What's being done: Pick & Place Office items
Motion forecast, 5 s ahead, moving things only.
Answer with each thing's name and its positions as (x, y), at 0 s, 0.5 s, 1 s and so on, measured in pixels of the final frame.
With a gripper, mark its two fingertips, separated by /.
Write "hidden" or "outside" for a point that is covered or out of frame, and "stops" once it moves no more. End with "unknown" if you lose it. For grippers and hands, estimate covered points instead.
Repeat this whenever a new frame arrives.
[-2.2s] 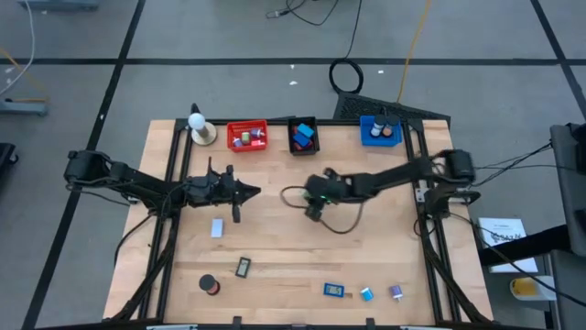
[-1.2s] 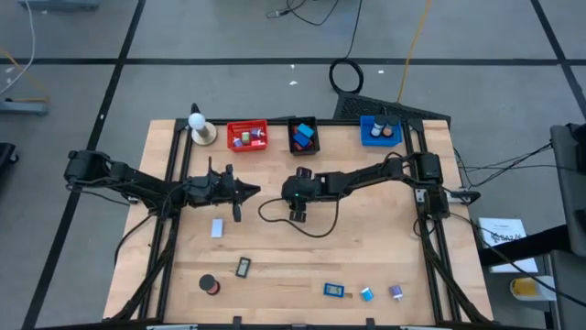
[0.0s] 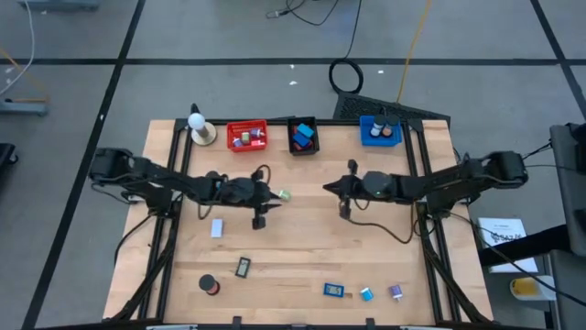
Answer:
robot's left gripper: (281, 198)/(281, 204) (290, 187)/(289, 204) (288, 190)/(288, 204) (276, 176)/(278, 183) (240, 134)/(247, 138) (234, 131)/(241, 132) (235, 132)/(242, 133) (234, 132)/(243, 134) (240, 129)/(251, 134) (251, 160)/(252, 162) (256, 148)/(256, 148)

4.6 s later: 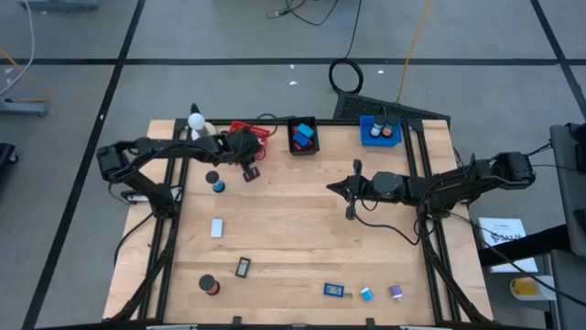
robot's left gripper: (254, 157)/(254, 157) (254, 148)/(255, 149) (231, 151)/(232, 152) (225, 147)/(225, 147) (229, 146)/(229, 146) (247, 157)/(248, 157) (270, 193)/(270, 194) (267, 214)/(267, 215) (242, 207)/(242, 208) (227, 197)/(230, 204) (215, 185)/(225, 198)

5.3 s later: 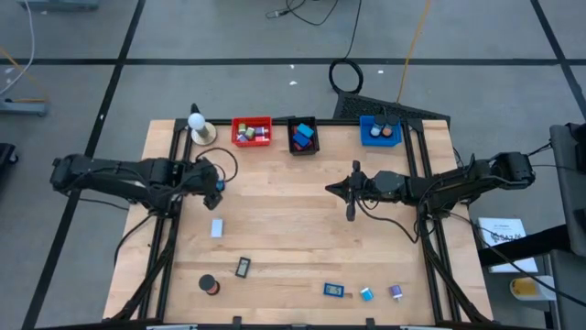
blue bottle with black cap: (215, 182) hidden hidden hidden (276, 171) hidden hidden hidden (300, 182) stops
robot's left gripper: (208, 176)/(220, 190) (205, 168)/(218, 181) (210, 172)/(220, 183) (217, 169)/(224, 178) (268, 160)/(275, 170) (299, 166)/(303, 177) (301, 170)/(305, 181) (298, 167)/(303, 183) (284, 168)/(285, 181) (266, 186)/(266, 187) (254, 177)/(254, 179)

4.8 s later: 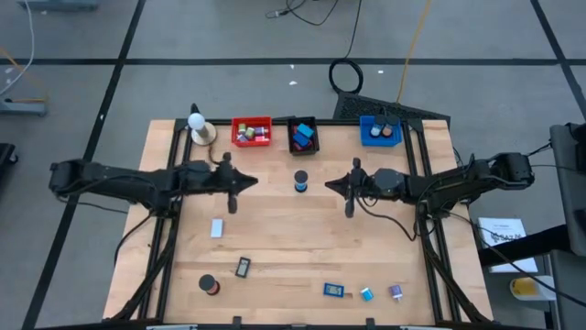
robot's right gripper: (325, 183)/(325, 183) (322, 175)/(322, 175) (307, 172)/(307, 172) (309, 170)/(313, 163) (302, 179)/(311, 165) (293, 181)/(301, 166) (293, 180)/(301, 164) (303, 176)/(317, 166) (310, 179)/(319, 172) (311, 184)/(317, 178) (299, 187)/(303, 181)

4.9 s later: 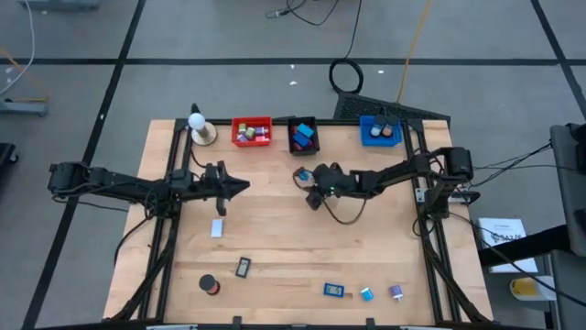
blue bottle with black cap: (304, 174) (292, 184) (286, 188) (283, 192) (285, 193) (289, 193) (292, 192) (296, 192) (297, 192) hidden hidden
robot's left gripper: (250, 184)/(250, 185) (254, 185)/(255, 189) (265, 182)/(268, 187) (275, 187)/(276, 188) (278, 189)/(278, 189) (278, 190)/(279, 190) (278, 193)/(278, 193) (261, 191)/(261, 191) stops
robot's right gripper: (304, 187)/(309, 181) (292, 193)/(295, 185) (281, 200)/(283, 191) (281, 199)/(283, 191) (282, 200)/(284, 192) (283, 202)/(286, 193) (290, 200)/(295, 186) (310, 192)/(318, 176) (297, 195)/(305, 176) (290, 197)/(298, 178) (291, 193)/(296, 182)

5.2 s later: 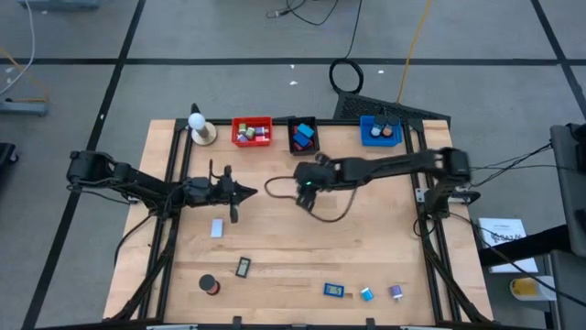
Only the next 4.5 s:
robot's right gripper: (299, 186)/(303, 176) (357, 138)/(367, 131) (367, 130)/(376, 125) (368, 129)/(378, 125) (366, 130)/(375, 126) (362, 130)/(373, 124) (378, 123)/(390, 118) (404, 149)/(405, 149) (399, 150)/(399, 150) (401, 142)/(401, 142)

